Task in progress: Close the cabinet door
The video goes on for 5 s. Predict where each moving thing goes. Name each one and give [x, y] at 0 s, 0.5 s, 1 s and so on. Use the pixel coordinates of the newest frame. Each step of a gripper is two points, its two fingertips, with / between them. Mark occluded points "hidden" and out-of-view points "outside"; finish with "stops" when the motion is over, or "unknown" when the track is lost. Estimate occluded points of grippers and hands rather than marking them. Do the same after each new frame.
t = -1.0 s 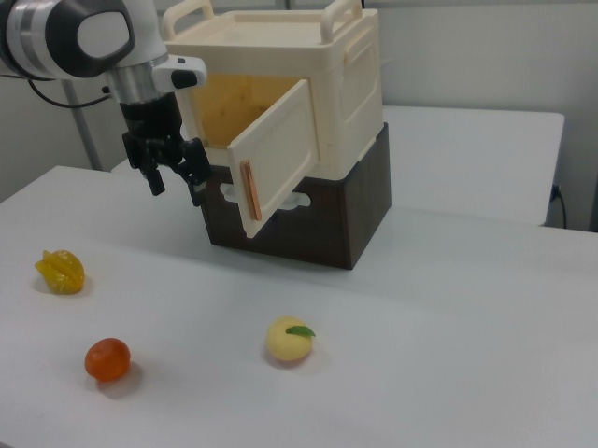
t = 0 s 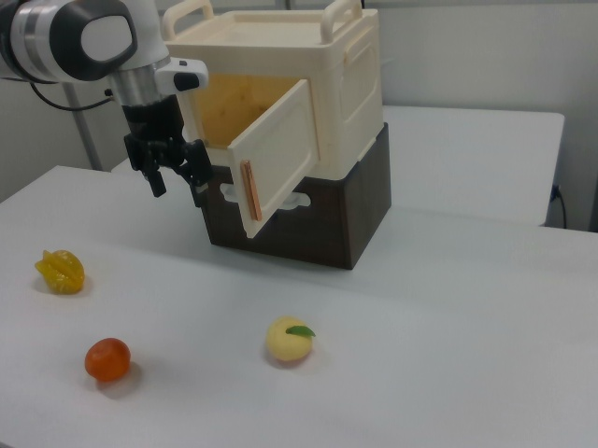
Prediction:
cream cabinet door with orange handle: [275, 155] [275, 155] [275, 155] [275, 155] [275, 155] [275, 155] [275, 155] [275, 155] [254, 148] [247, 138] [249, 127]
gripper: [202, 203]/[164, 194] [196, 201]/[158, 193] [181, 207]/[167, 204] [177, 200]/[177, 200] [184, 133]/[184, 133] [225, 109]/[225, 109] [265, 123]/[265, 123] [273, 144]/[273, 144] [247, 130]/[246, 129] [229, 115]/[229, 115] [238, 109]/[237, 109]

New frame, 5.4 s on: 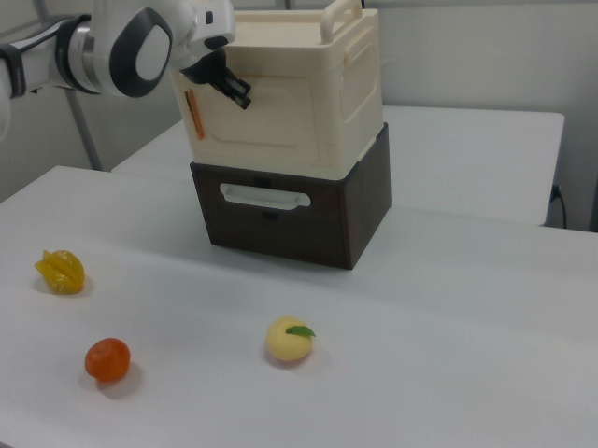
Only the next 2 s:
gripper: [246, 104]/[246, 104] [249, 100]/[249, 100] [250, 98]/[250, 98] [226, 139]/[226, 139] [183, 179]/[182, 179]

